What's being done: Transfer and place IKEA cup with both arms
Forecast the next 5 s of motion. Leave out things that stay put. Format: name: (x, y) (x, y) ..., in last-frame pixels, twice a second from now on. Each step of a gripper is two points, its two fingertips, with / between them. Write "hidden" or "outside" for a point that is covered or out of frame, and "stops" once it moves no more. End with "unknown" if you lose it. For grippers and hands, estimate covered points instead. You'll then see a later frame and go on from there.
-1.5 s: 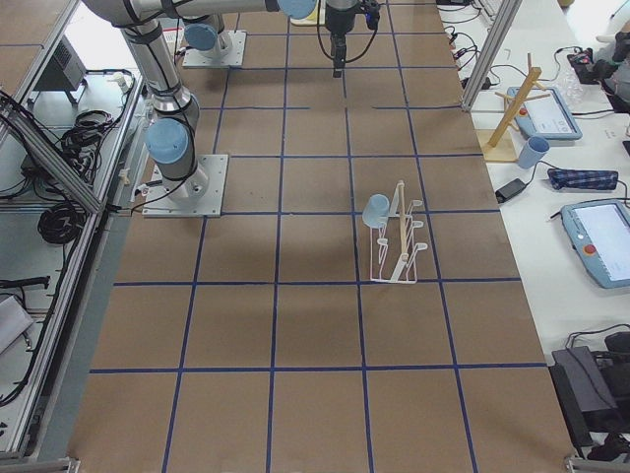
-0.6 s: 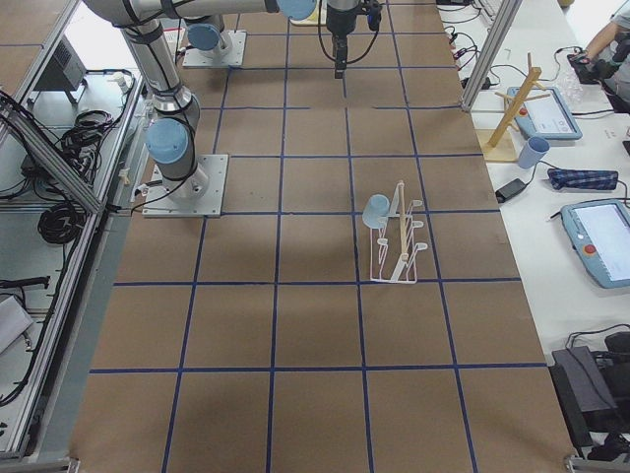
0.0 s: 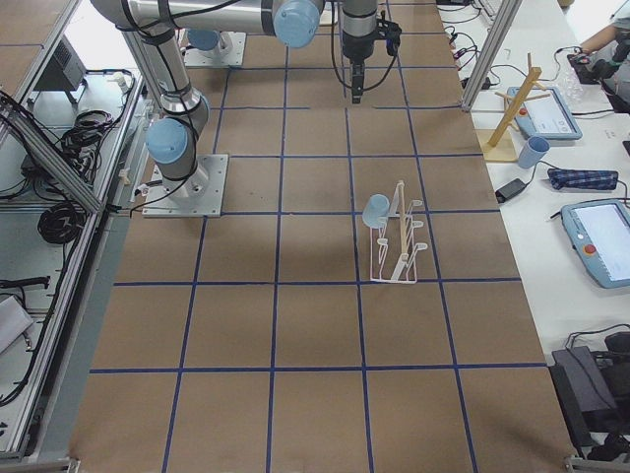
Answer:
light blue cup: (376, 211) (376, 211) (376, 211) (376, 211) (376, 211) (376, 211) (376, 211) (376, 210) (377, 207) (377, 204) (369, 168)
robot's right gripper: (357, 82)/(357, 104) (366, 127)/(373, 152) (375, 170)/(385, 194) (376, 186)/(386, 211) (372, 189)/(381, 214) (372, 190)/(381, 215) (375, 194)/(384, 218) (375, 197)/(383, 220) (376, 199)/(383, 218) (378, 195)/(385, 214) (373, 173)/(380, 192)

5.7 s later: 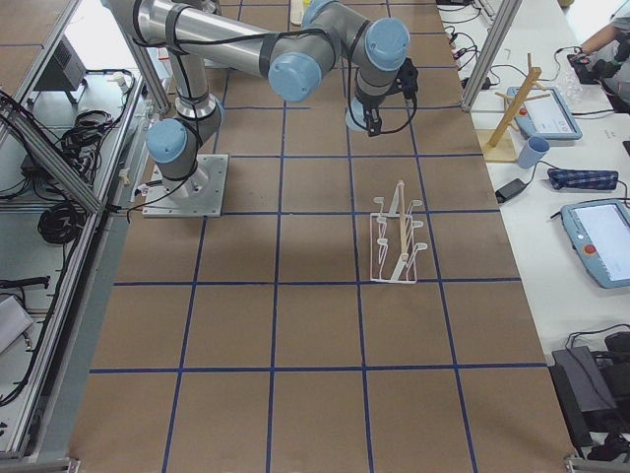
robot's right gripper: (361, 99)/(367, 123) (361, 44)/(362, 71) (365, 4)/(365, 31) outside/(361, 4) outside outside outside outside outside outside outside

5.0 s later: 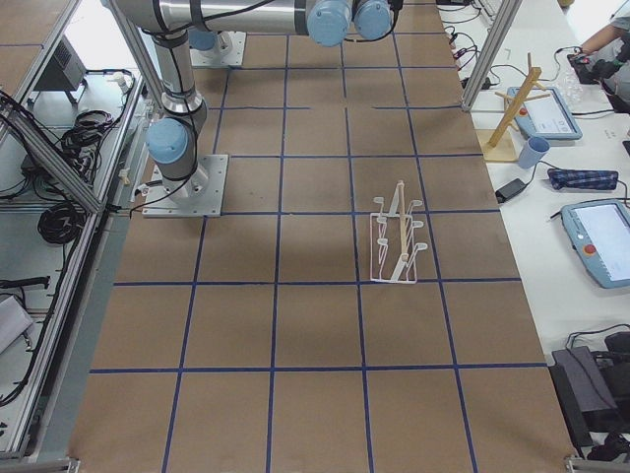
robot's left gripper: outside outside outside outside (364, 2)/(364, 2) outside outside outside (332, 1)/(332, 2) (330, 6)/(330, 7) (329, 10)/(329, 11)
robot's right gripper: outside outside/(361, 28) (357, 44)/(356, 75) (344, 57)/(342, 79) (339, 64)/(337, 83) (346, 60)/(346, 79) stops

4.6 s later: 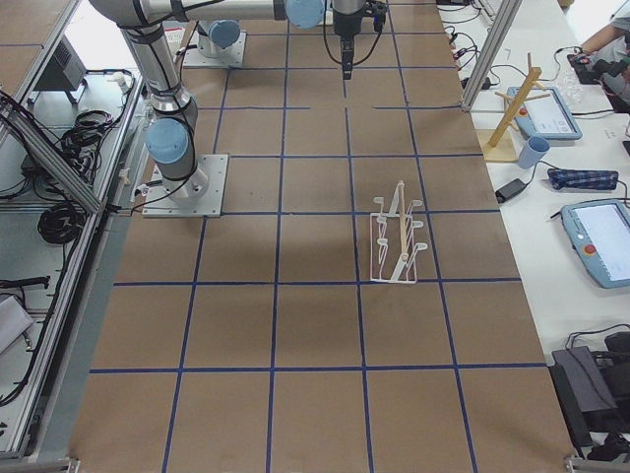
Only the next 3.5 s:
robot's left gripper: (330, 7)/(330, 7) (329, 10)/(329, 11) (327, 7)/(326, 13) outside/(325, 7) outside outside outside outside

